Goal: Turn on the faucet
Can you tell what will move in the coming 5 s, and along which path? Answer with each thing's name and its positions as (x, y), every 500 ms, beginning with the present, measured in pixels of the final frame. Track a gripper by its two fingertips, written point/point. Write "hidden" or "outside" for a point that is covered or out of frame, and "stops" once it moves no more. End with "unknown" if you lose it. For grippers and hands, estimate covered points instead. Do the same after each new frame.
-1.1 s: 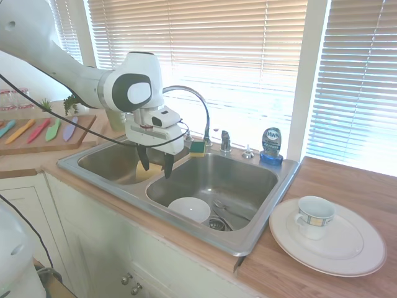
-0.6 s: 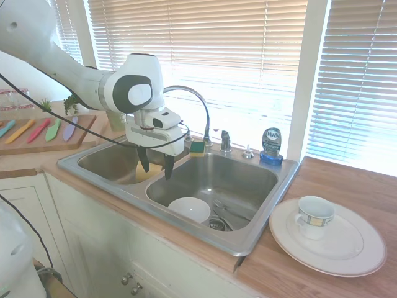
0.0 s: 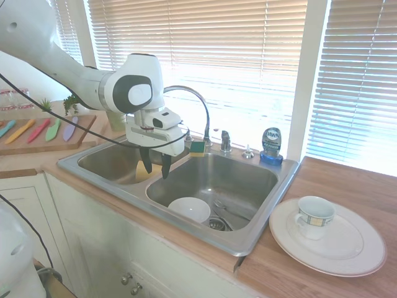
gripper: (167, 179)/(151, 172) (164, 177)/(155, 174) (168, 173)/(166, 172) (197, 152)/(196, 152) (208, 144)/(208, 144) (215, 140)/(215, 140) (220, 130)/(220, 130) (220, 125)/(220, 125) (218, 136)/(218, 136) (199, 153)/(199, 153) (175, 161)/(175, 161)

